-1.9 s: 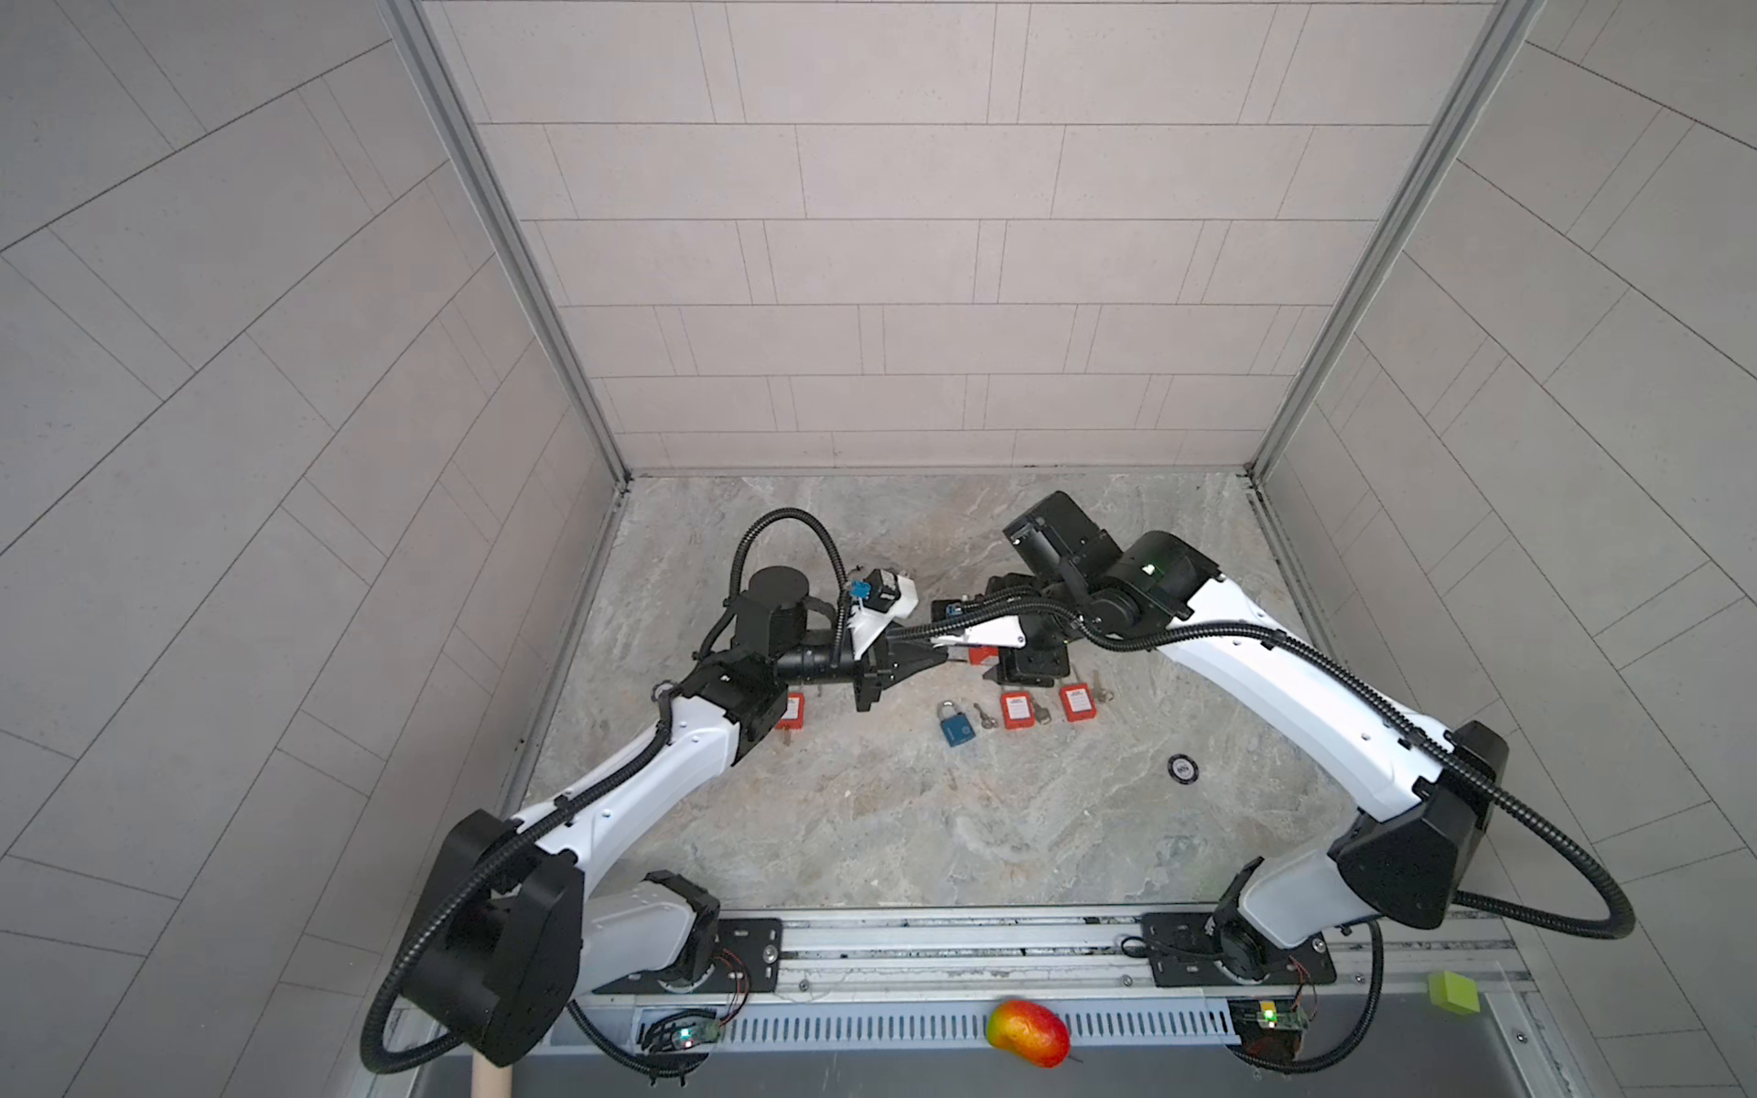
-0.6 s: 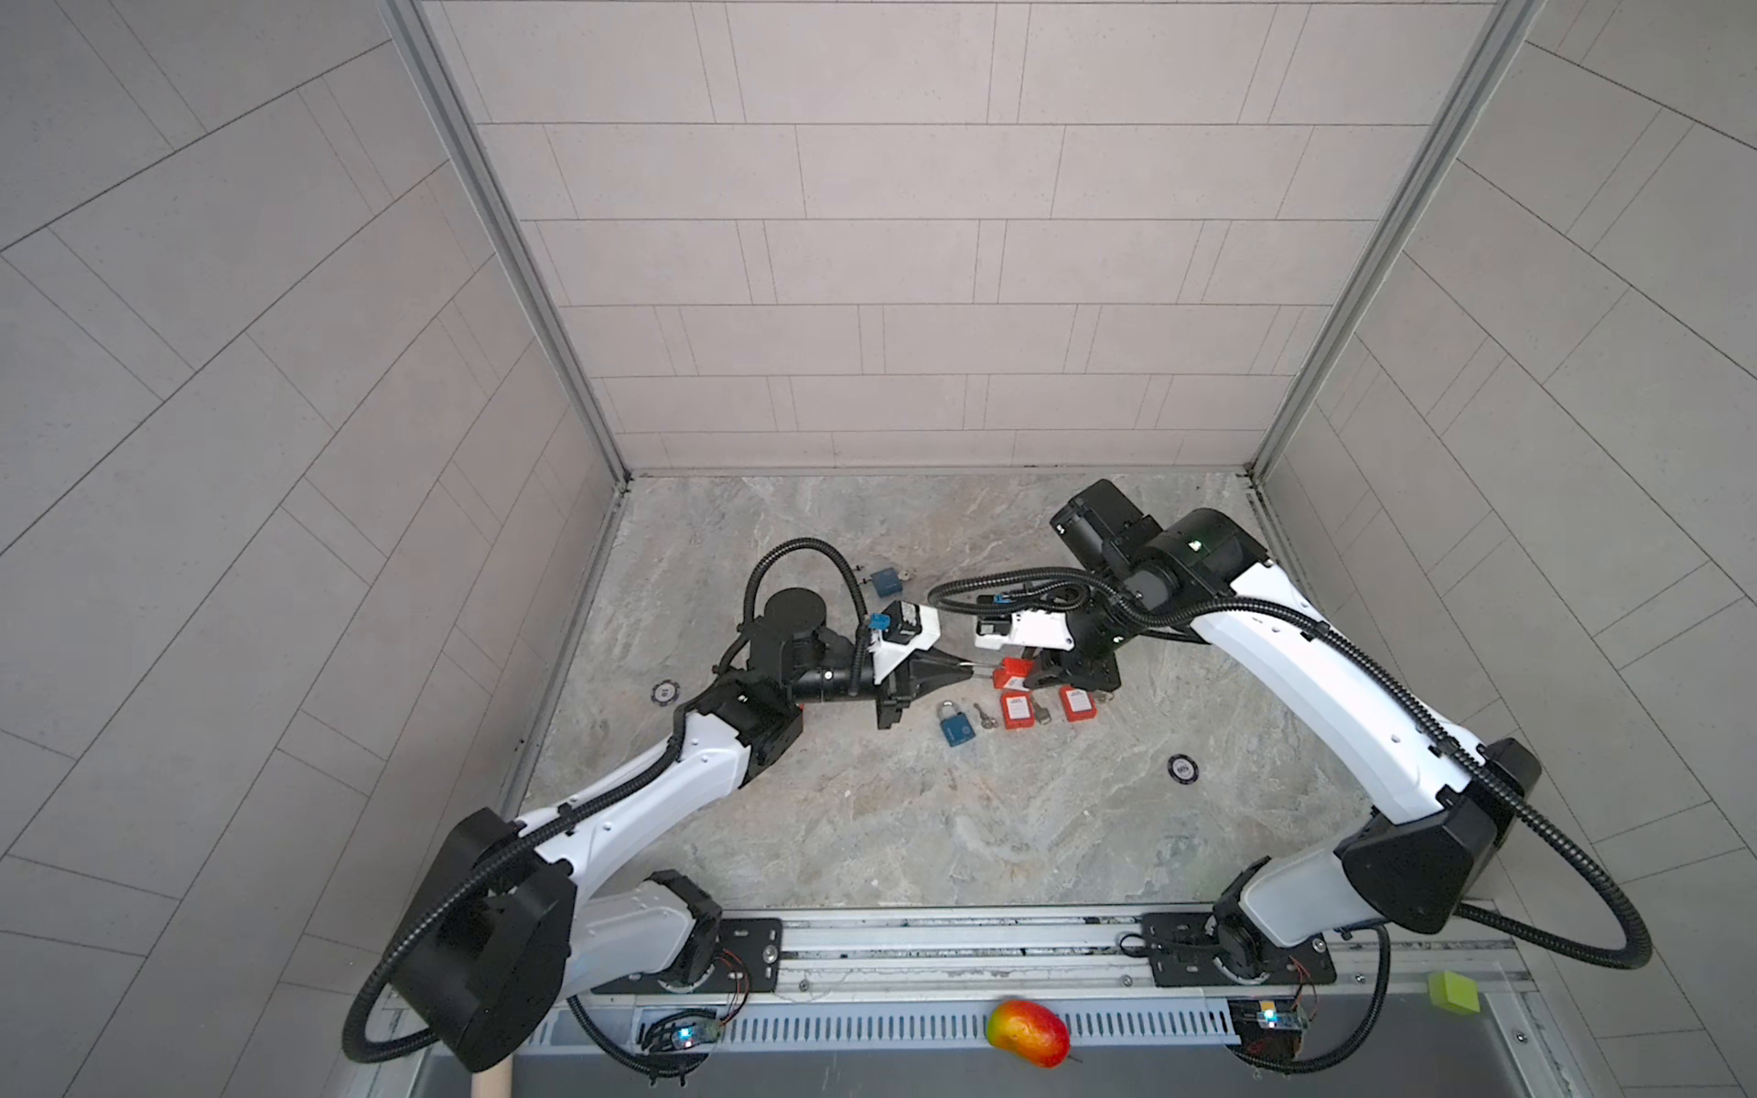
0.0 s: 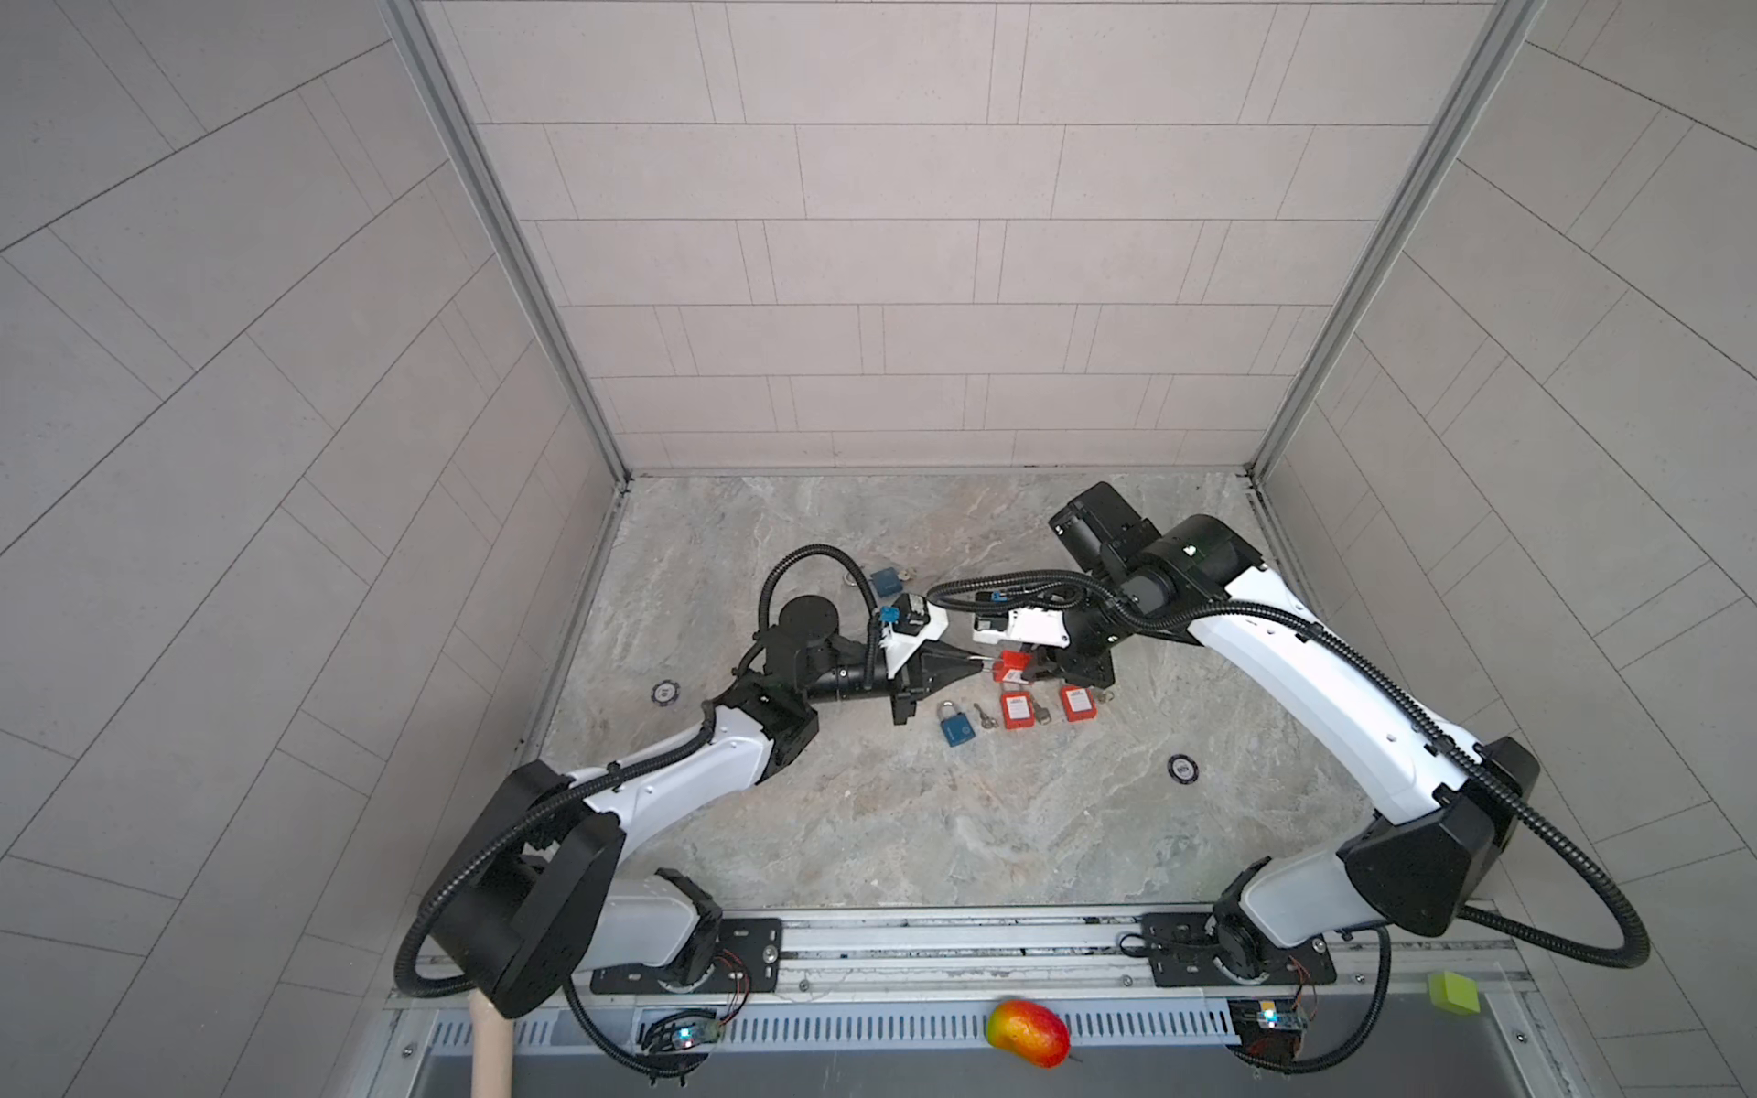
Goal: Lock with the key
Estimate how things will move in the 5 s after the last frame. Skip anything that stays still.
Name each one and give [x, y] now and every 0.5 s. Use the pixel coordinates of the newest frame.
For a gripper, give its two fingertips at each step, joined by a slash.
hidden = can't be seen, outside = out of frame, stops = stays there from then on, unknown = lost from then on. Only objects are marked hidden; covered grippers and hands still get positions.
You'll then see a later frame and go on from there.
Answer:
right gripper: [1021, 656]/[1024, 678] [1033, 658]/[1028, 680] [1055, 666]/[1055, 676] [1049, 664]/[1047, 678] [1052, 665]/[1050, 679] stops

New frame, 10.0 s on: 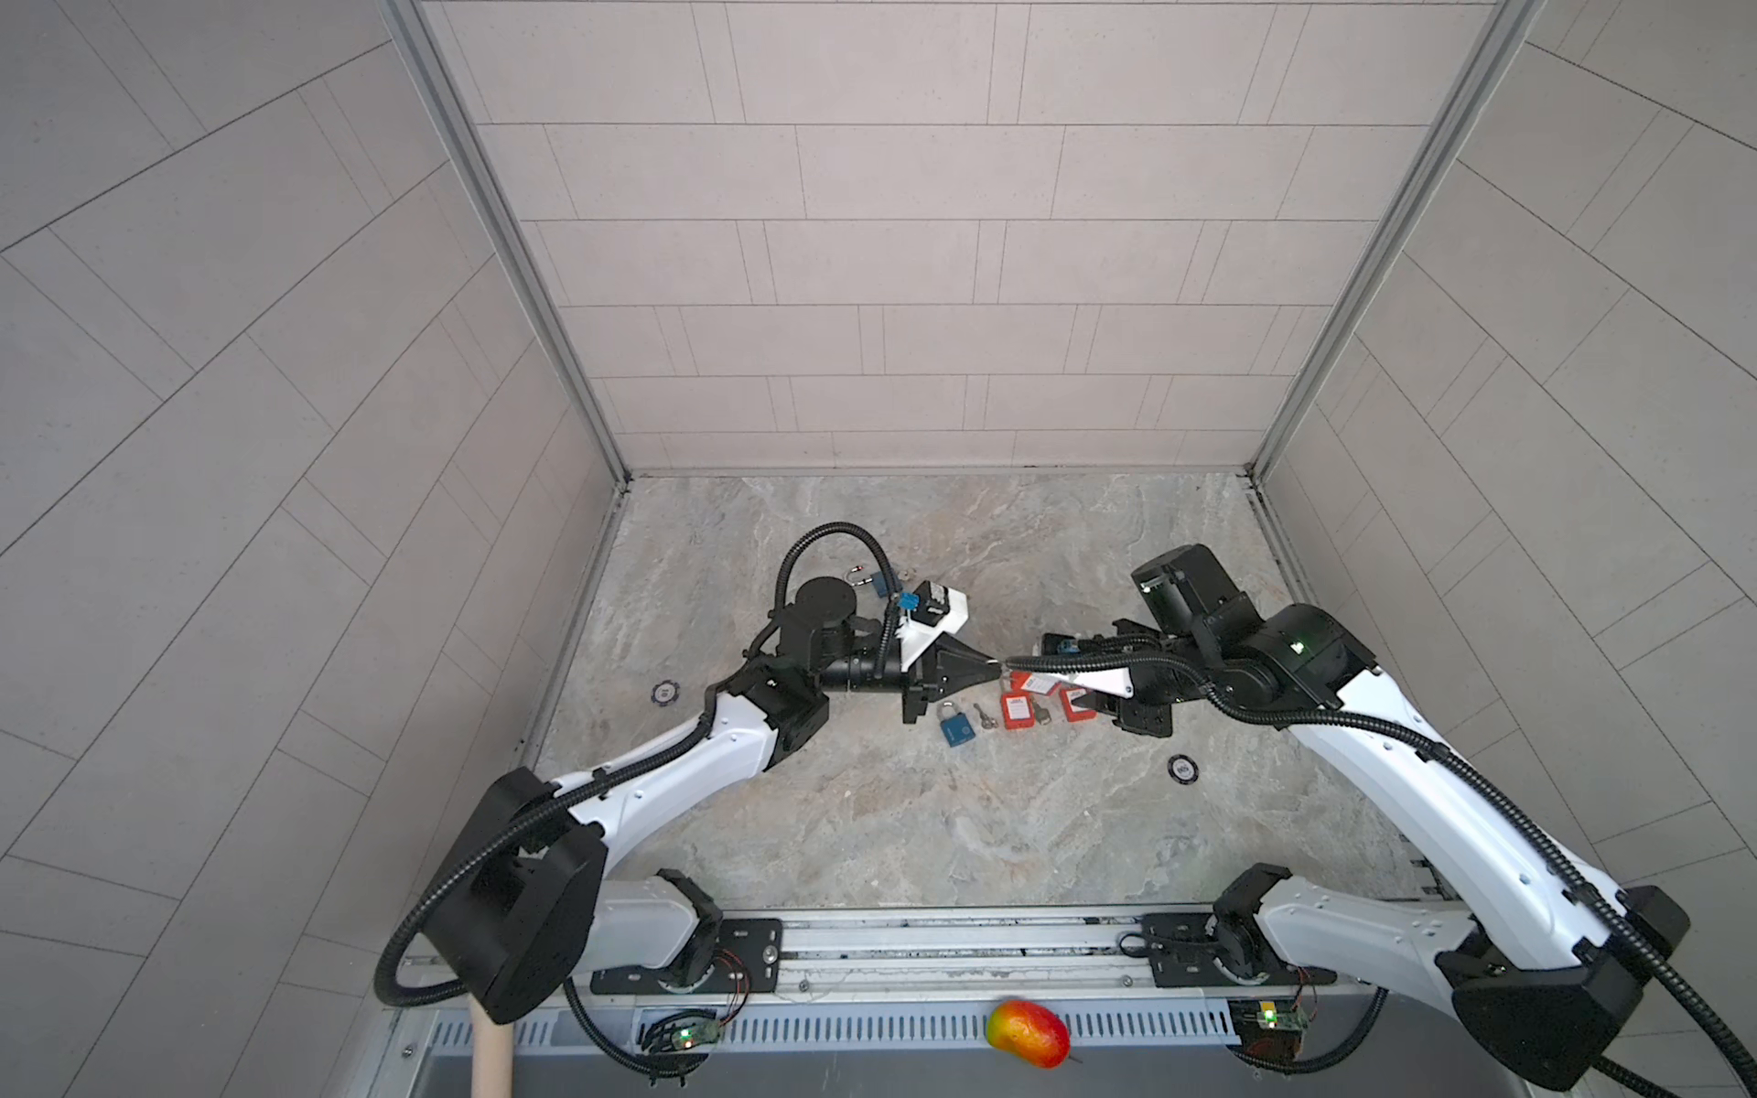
red padlock: [1035, 675] [1036, 682] [1037, 685] [1032, 681] [1024, 682] [992, 680] [954, 696] [975, 677] [995, 657] stops
left gripper: [1002, 664]/[1002, 673] [1005, 670]/[1005, 679] [1004, 671]/[1004, 680] [1001, 668]/[1001, 676] [992, 669]/[992, 677] [966, 670]/[966, 679] [938, 679]/[935, 687] [964, 657]/[958, 664] [989, 636]/[981, 641] stops

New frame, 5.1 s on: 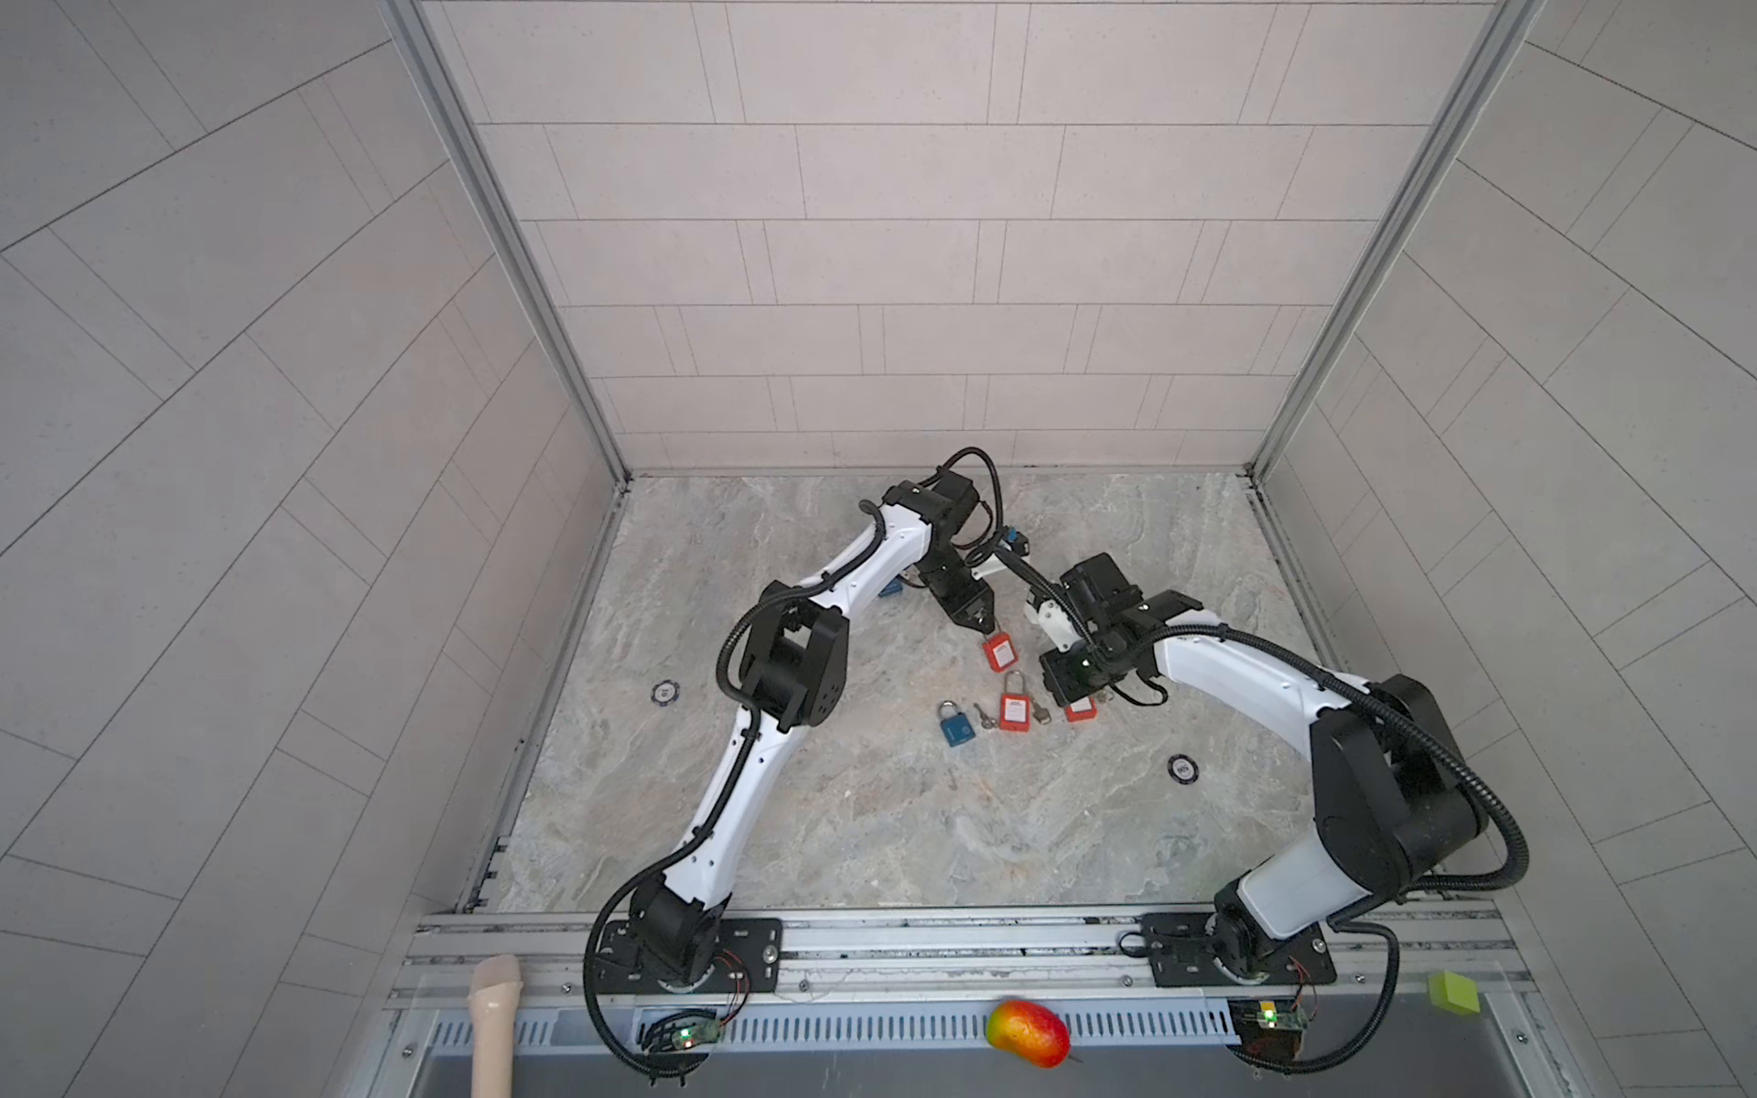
left gripper: [994, 626]/[986, 631] [999, 607]/[980, 612] [958, 541]/[939, 560] [923, 574]/[902, 601] [892, 584]/[873, 619] [857, 588]/[850, 619] [812, 590]/[811, 616] stops
right gripper: [1051, 684]/[1060, 700] [1046, 678]/[1054, 692] [1027, 651]/[1029, 659] [1019, 649]/[1021, 657] [1017, 625]/[1028, 640] [983, 589]/[1008, 611] [903, 594]/[933, 608] [868, 597]/[899, 609] [869, 605]/[898, 620] stops

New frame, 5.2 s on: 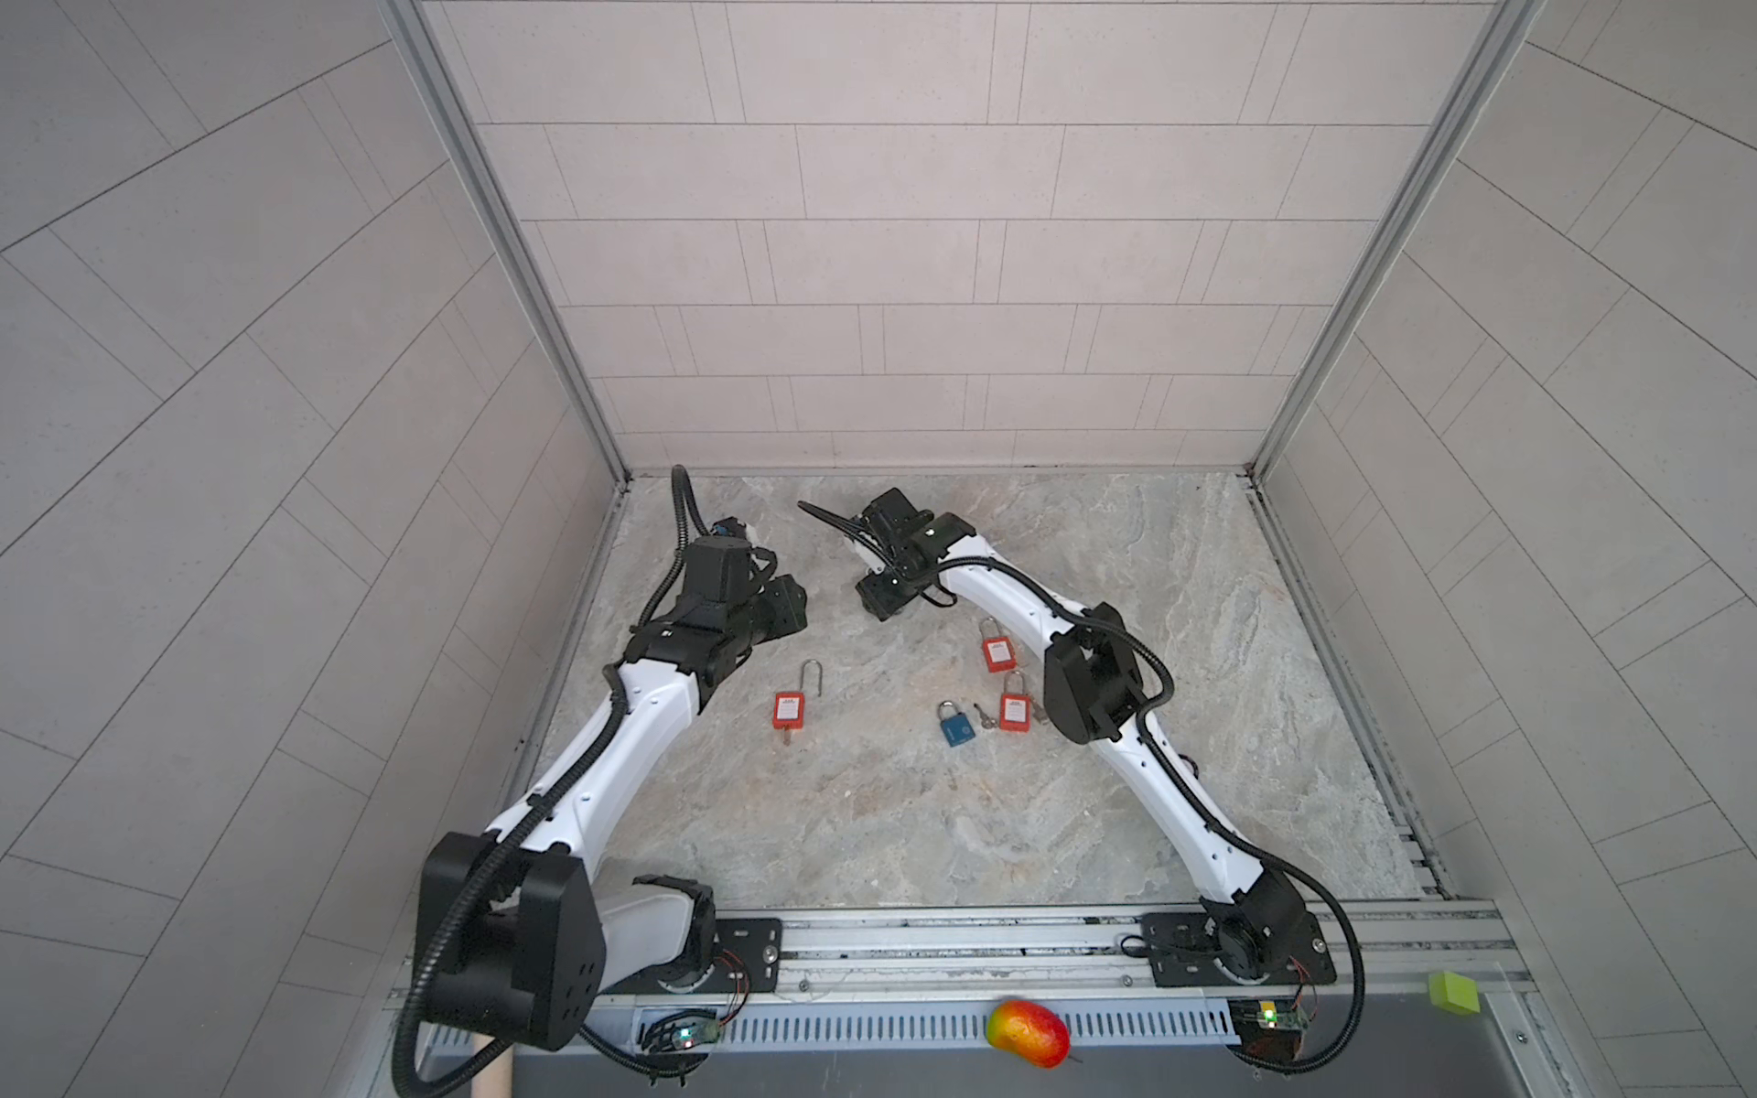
blue padlock: hidden hidden [914, 601] [929, 606] [945, 632] [948, 639] [953, 637] [963, 643] [976, 646] [989, 647] [1000, 646]
left gripper: [804, 593]/[804, 623] [808, 593]/[806, 625] [823, 606]/[812, 646] [845, 612]/[850, 647] [891, 608]/[907, 637] [915, 621]/[925, 640] [923, 629]/[929, 643] [937, 639]/[938, 649] [952, 643]/[952, 651] [969, 644]/[969, 653] [982, 643]/[982, 652]
right gripper: [859, 593]/[881, 620] [863, 599]/[887, 622] [891, 603]/[903, 621] [927, 604]/[928, 625] [950, 624]/[950, 651] [953, 631]/[953, 659] [959, 629]/[959, 656] [973, 633]/[973, 660] [987, 635]/[987, 662] [1000, 636]/[1000, 662] [1010, 636]/[1010, 660]

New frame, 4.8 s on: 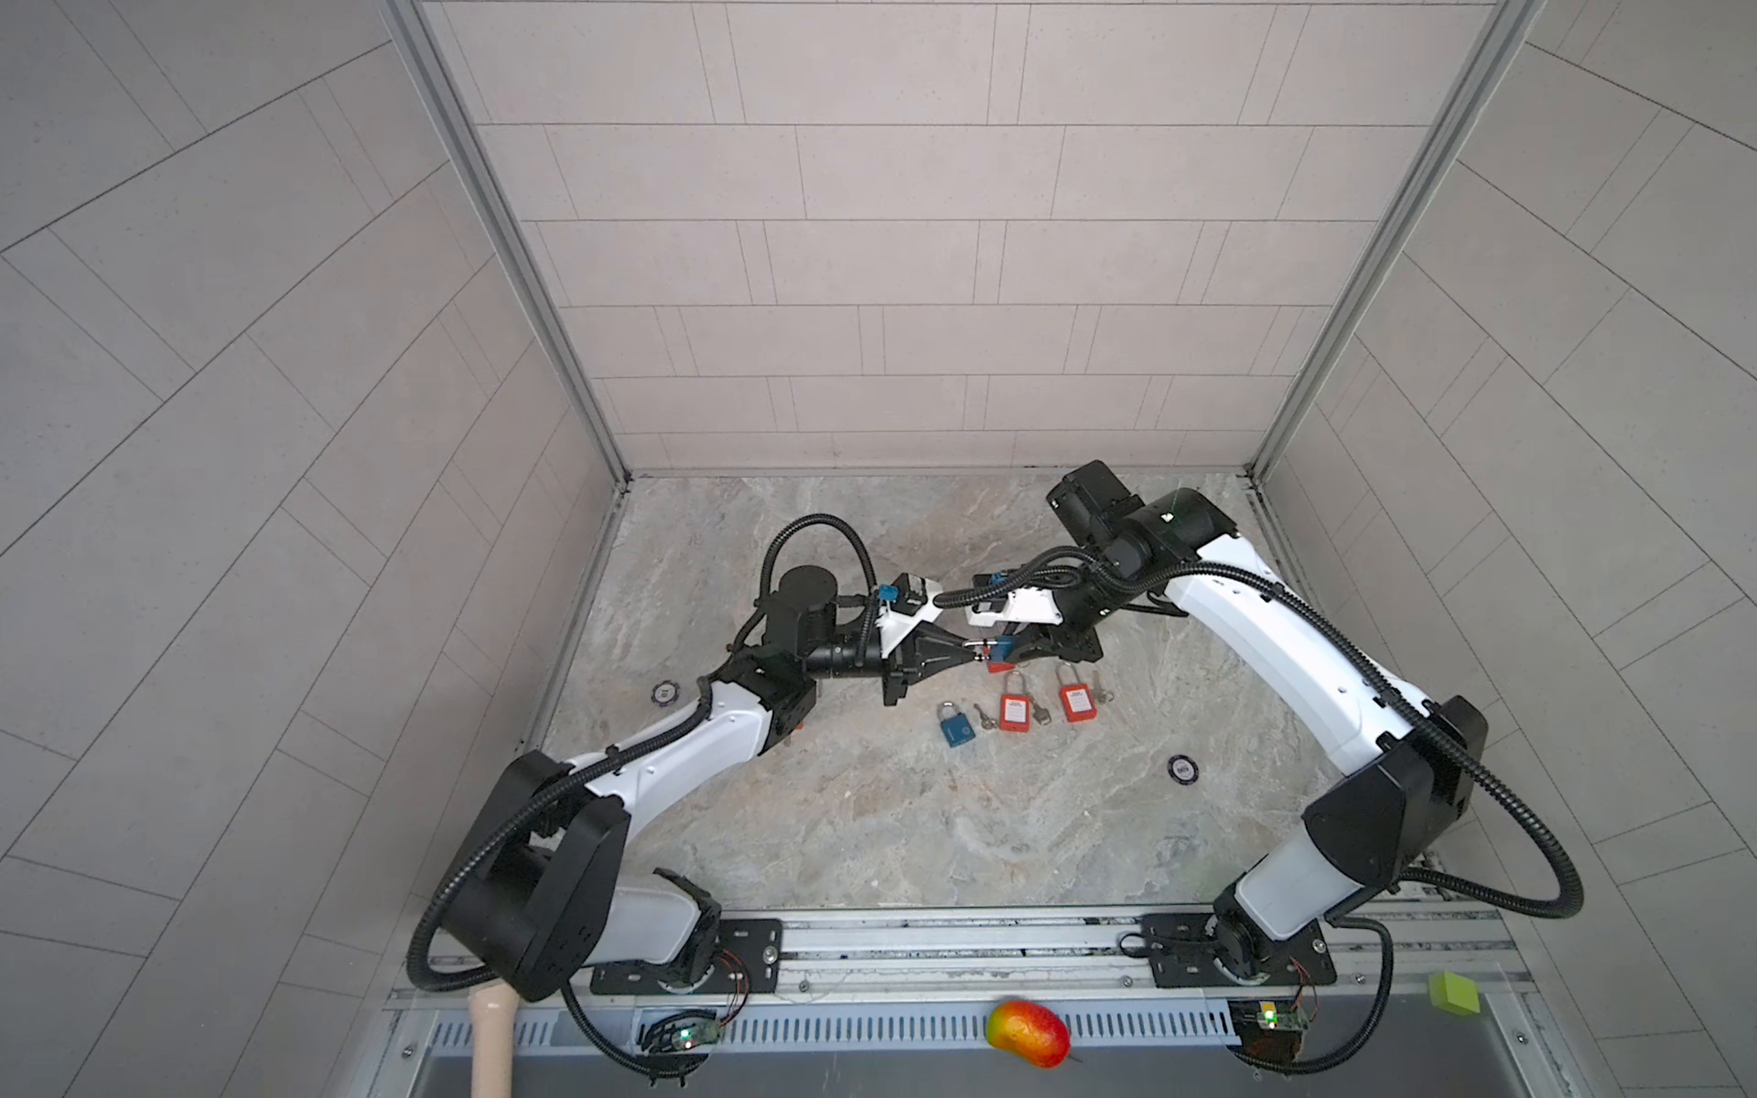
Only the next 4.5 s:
blue padlock: [997, 648] [1004, 644] [1012, 640] [1014, 638] [1015, 636] [1016, 634] [1024, 633] [1030, 634] [1027, 643] [1025, 649]
left gripper: [977, 645]/[977, 653] [987, 641]/[987, 650] [997, 638]/[997, 646] [1001, 635]/[1001, 644] [1003, 634]/[1003, 642] [1004, 632]/[1004, 640] [1009, 630]/[1009, 638] [1010, 630]/[1010, 638] [1005, 638]/[1005, 646] [1003, 642]/[1003, 650]
right gripper: [1007, 637]/[1007, 662] [1014, 634]/[1014, 658] [1020, 632]/[1020, 654] [1021, 631]/[1021, 653] [1021, 630]/[1021, 652] [1021, 629]/[1021, 651] [1031, 627]/[1025, 655] [1050, 623]/[1040, 657] [1062, 629]/[1054, 660] [1054, 640]/[1050, 659]

